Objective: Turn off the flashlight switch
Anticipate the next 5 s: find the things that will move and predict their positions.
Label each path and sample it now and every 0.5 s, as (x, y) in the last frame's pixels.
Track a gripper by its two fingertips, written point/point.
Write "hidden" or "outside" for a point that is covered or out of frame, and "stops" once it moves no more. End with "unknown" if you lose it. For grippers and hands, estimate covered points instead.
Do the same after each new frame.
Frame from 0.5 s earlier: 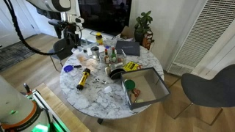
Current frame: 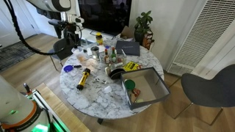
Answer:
gripper: (76, 48)/(69, 45) (81, 51)/(72, 48) (85, 59)/(76, 55) (88, 65)/(79, 60) (88, 64)/(79, 60) (87, 68)/(82, 65) (84, 69)/(84, 69) (82, 72)/(82, 72) (83, 74)/(83, 74) (84, 74)/(84, 74) (86, 74)/(86, 74)

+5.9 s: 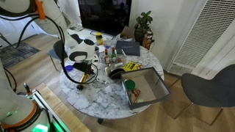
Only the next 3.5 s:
gripper: (86, 74)/(86, 74) (86, 74)/(85, 74) (86, 74)/(85, 74) (85, 74)/(85, 74) (85, 74)/(85, 74) (88, 74)/(88, 74) (88, 69)/(88, 69) (86, 66)/(79, 63)

